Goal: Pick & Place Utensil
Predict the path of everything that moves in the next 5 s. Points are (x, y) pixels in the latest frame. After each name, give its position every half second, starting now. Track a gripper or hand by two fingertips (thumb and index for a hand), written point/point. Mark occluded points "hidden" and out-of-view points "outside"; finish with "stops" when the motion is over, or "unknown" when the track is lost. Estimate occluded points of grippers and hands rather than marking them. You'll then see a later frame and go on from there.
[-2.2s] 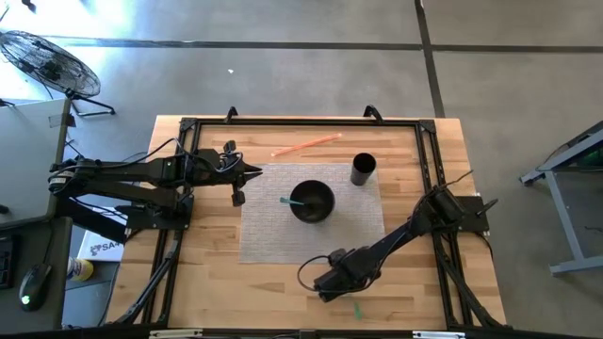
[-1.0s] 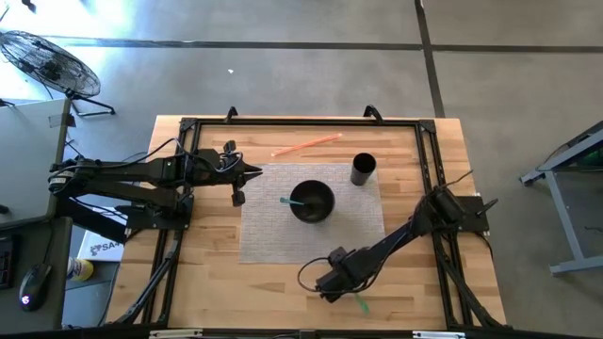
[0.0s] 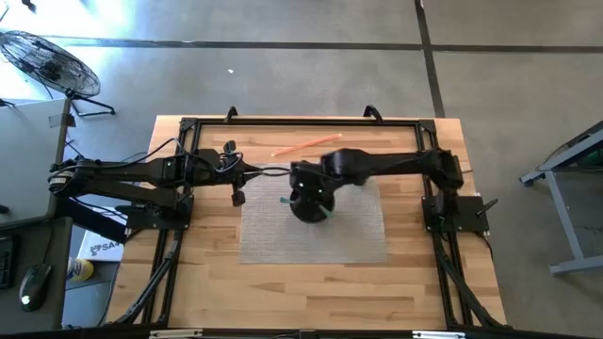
hand on the right: outside outside outside outside outside outside (339, 330)/(340, 319) (342, 328)/(343, 317) (348, 325)/(347, 314) (353, 323)/(352, 310) (356, 322)/(353, 310)
robot's right gripper: (309, 197)/(309, 197) (314, 198)/(314, 198) (310, 199)/(311, 198) (309, 196)/(310, 194) (300, 184)/(301, 182) (285, 154)/(288, 149) (295, 149)/(299, 140) (315, 147)/(318, 139) (317, 143)/(319, 134) (324, 147)/(325, 139) (326, 147)/(327, 142)

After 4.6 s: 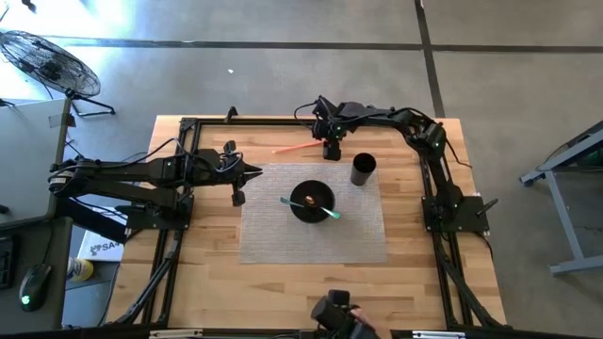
orange chopsticks: (307, 145) (308, 143) (309, 142) (310, 140) (315, 138) (323, 136) (348, 132) (376, 134) (392, 141) (387, 147) (383, 150)
robot's right gripper: (323, 147)/(324, 141) (326, 147)/(327, 143) (327, 146)/(327, 144) (328, 144)/(328, 143) (329, 137)/(328, 137) (339, 130)/(339, 129) (367, 124)/(366, 123) (396, 125)/(396, 125) (420, 128)/(420, 128) (396, 137)/(395, 136) (384, 143)/(382, 138)

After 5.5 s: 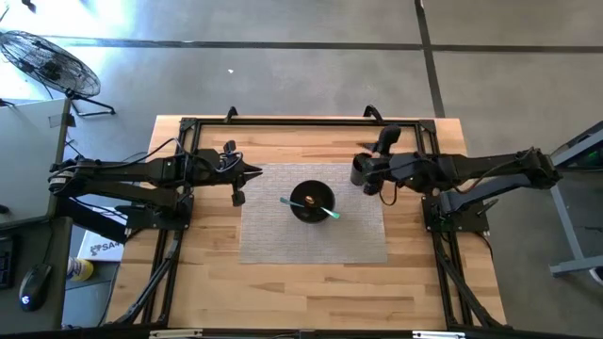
robot's left gripper: (263, 170)/(263, 172) (263, 170)/(263, 172) (263, 170)/(263, 172) (263, 170)/(263, 172) (263, 170)/(263, 172) (263, 170)/(263, 172) (263, 170)/(263, 172) (263, 170)/(263, 172) (263, 170)/(263, 172) (263, 169)/(264, 171) (257, 195)/(256, 197)
robot's right gripper: (354, 154)/(357, 144) (339, 207)/(337, 197) (338, 240)/(338, 240) (341, 251)/(341, 251) (358, 219)/(358, 219) (364, 197)/(364, 197) (370, 190)/(370, 190) (372, 196)/(372, 196) (374, 198)/(374, 198) (374, 192)/(374, 191) (374, 192)/(374, 191)

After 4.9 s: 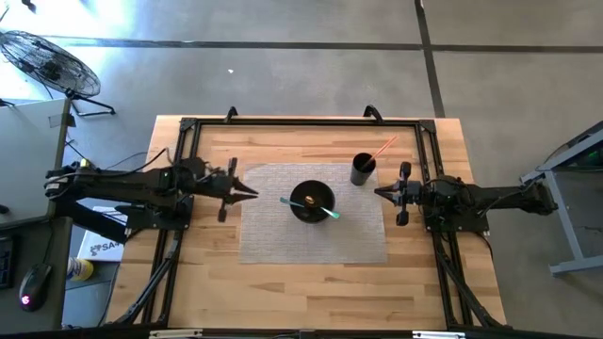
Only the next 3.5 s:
robot's left gripper: (260, 193)/(260, 195) (243, 185)/(243, 187) (243, 191)/(243, 193) stops

